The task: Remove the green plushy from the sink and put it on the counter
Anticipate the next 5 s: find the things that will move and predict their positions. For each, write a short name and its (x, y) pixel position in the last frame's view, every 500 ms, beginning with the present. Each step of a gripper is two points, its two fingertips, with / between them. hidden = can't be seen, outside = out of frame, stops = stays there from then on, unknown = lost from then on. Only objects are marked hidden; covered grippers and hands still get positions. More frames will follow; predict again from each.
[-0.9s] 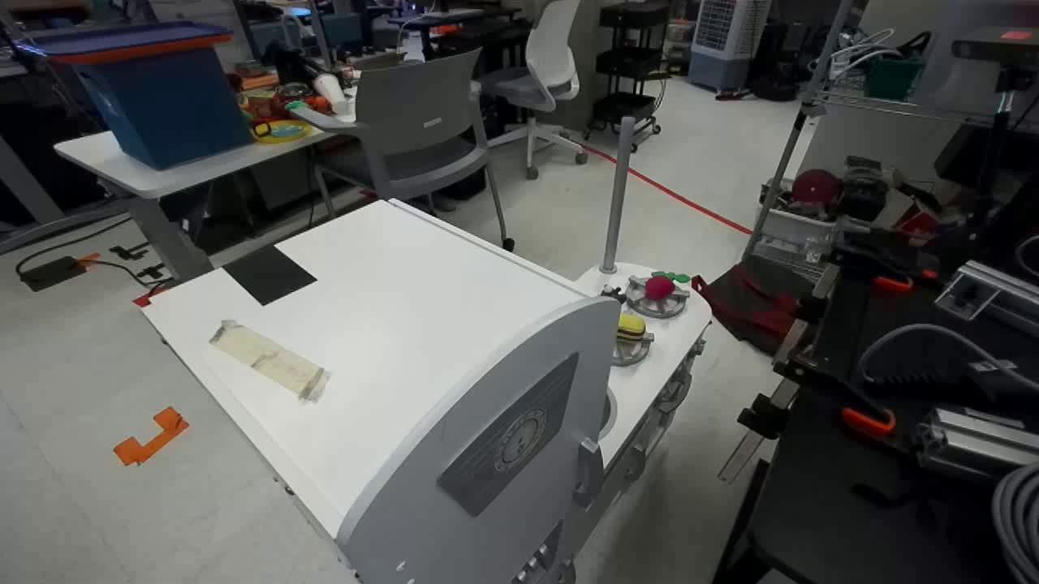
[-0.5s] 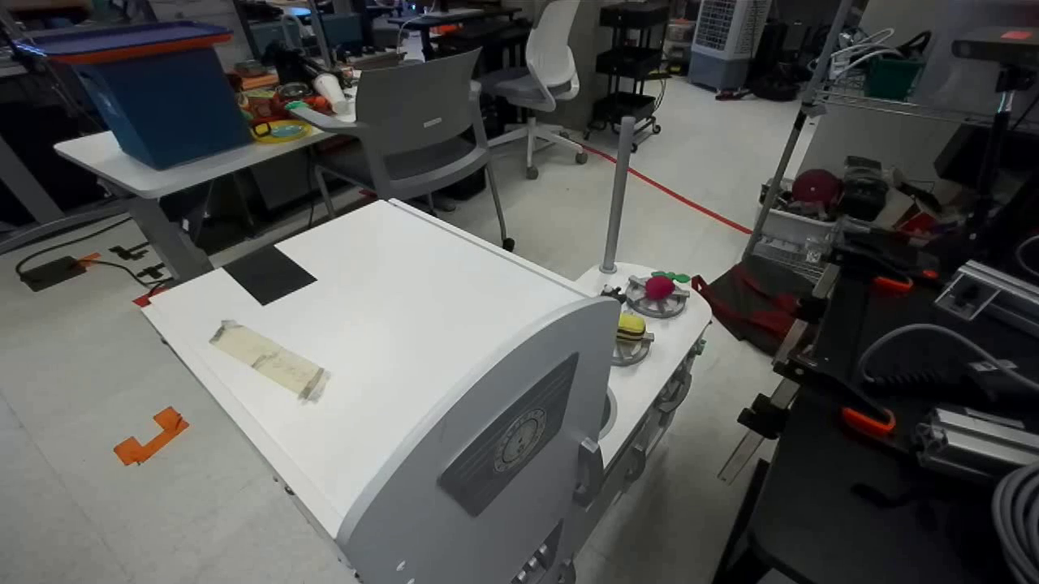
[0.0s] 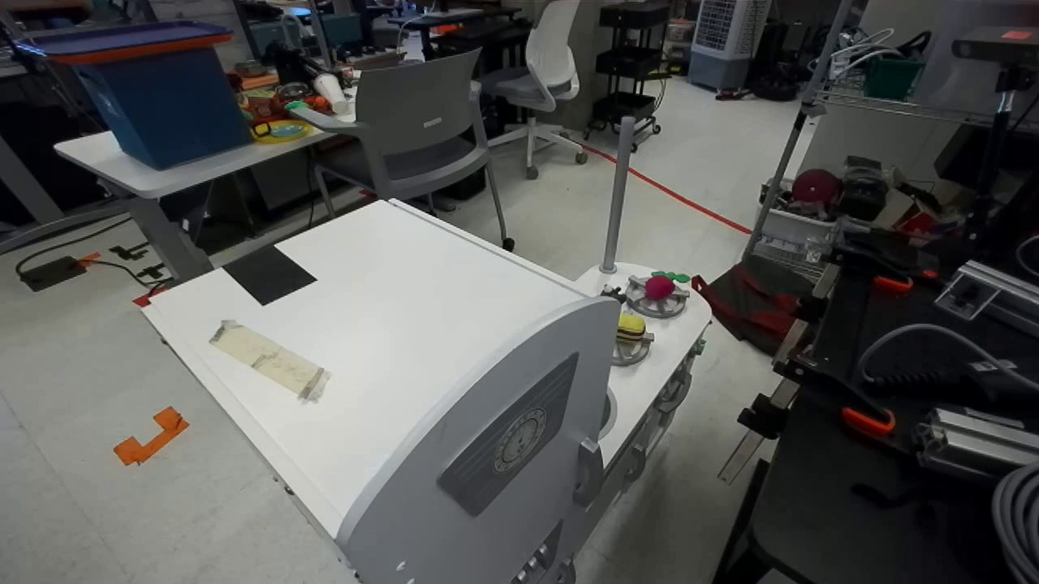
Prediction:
green plush ball: hidden hidden hidden hidden hidden hidden hidden hidden hidden (627, 380) (636, 349)
gripper: outside (810, 74)/(798, 122) (699, 209)/(684, 249) (643, 298)/(628, 337) (613, 352)/(601, 392) (593, 372)/(584, 414) (582, 384)/(575, 426) (580, 394)/(578, 416) (579, 405)/(578, 415) (605, 388)/(604, 397) (665, 335)/(662, 342)

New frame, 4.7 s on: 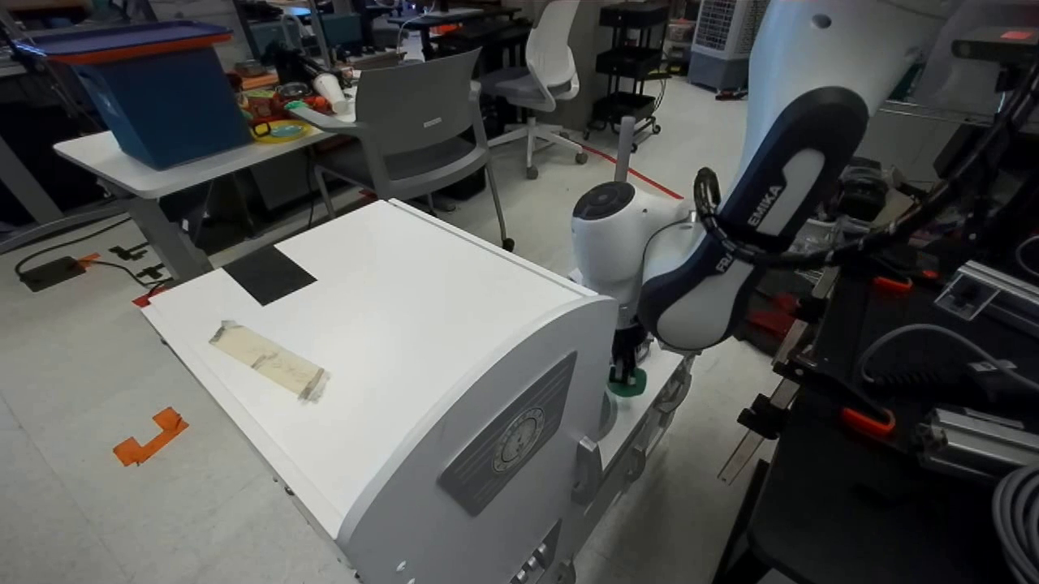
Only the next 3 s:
green plush ball: (627, 380) (641, 334) (655, 288) (647, 293) (649, 301) (655, 309) (664, 324)
gripper: (630, 374)/(629, 382) (669, 311)/(665, 318) (673, 266)/(667, 270) (647, 299)/(640, 303) (654, 299)/(647, 304) (668, 301)/(649, 316) (670, 283)/(638, 309)

